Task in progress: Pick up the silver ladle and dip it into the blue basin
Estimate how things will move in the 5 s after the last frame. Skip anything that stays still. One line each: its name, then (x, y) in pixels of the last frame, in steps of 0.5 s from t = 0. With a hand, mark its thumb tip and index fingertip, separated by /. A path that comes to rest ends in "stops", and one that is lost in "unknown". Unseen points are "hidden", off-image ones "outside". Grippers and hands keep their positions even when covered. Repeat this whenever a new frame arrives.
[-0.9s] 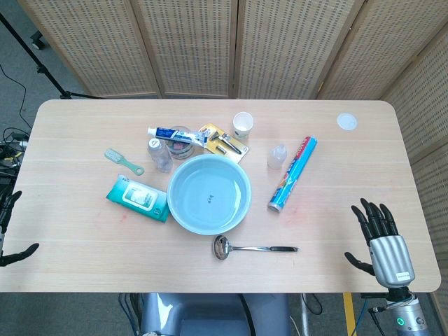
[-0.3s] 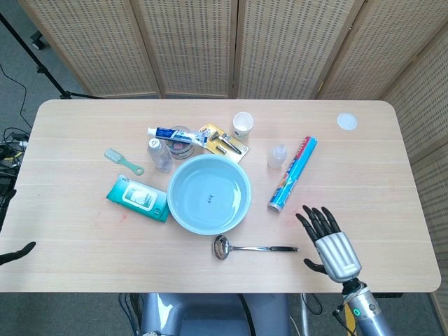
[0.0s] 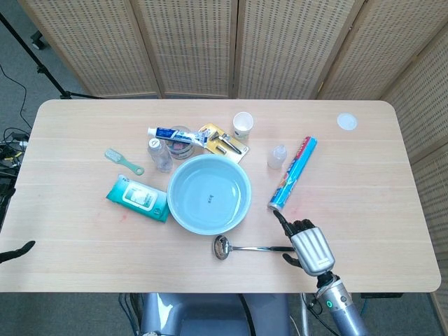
silver ladle with black handle: (255, 248) (255, 248) (255, 248) (255, 248) (255, 248) (255, 247) (255, 248) (256, 250) (265, 249) (270, 233) (260, 198)
right robot hand: (283, 255)/(274, 211) (280, 255)/(273, 225) (275, 256)/(269, 234) (274, 255)/(270, 237) (273, 252)/(270, 240) (272, 250)/(270, 242) (270, 249)/(268, 243) (271, 248)/(270, 244) (281, 245)/(279, 241) (289, 228)/(287, 222) (282, 192)/(280, 185)

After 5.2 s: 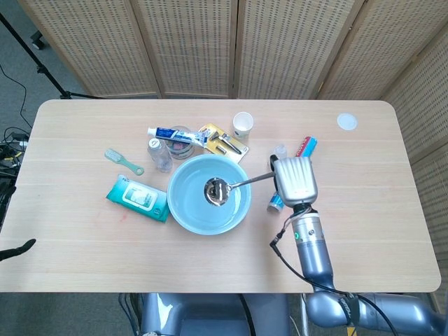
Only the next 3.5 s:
silver ladle with black handle: (253, 181) (249, 167) (249, 166) (244, 169) (242, 171) (240, 175) (238, 183) (239, 191)
right robot hand: (275, 176)/(273, 169) (266, 165)/(263, 146) (255, 165)/(253, 147) (246, 168)/(244, 152) (243, 170)/(240, 155) (240, 175)/(237, 161) (239, 184)/(235, 170) (241, 190)/(238, 175)

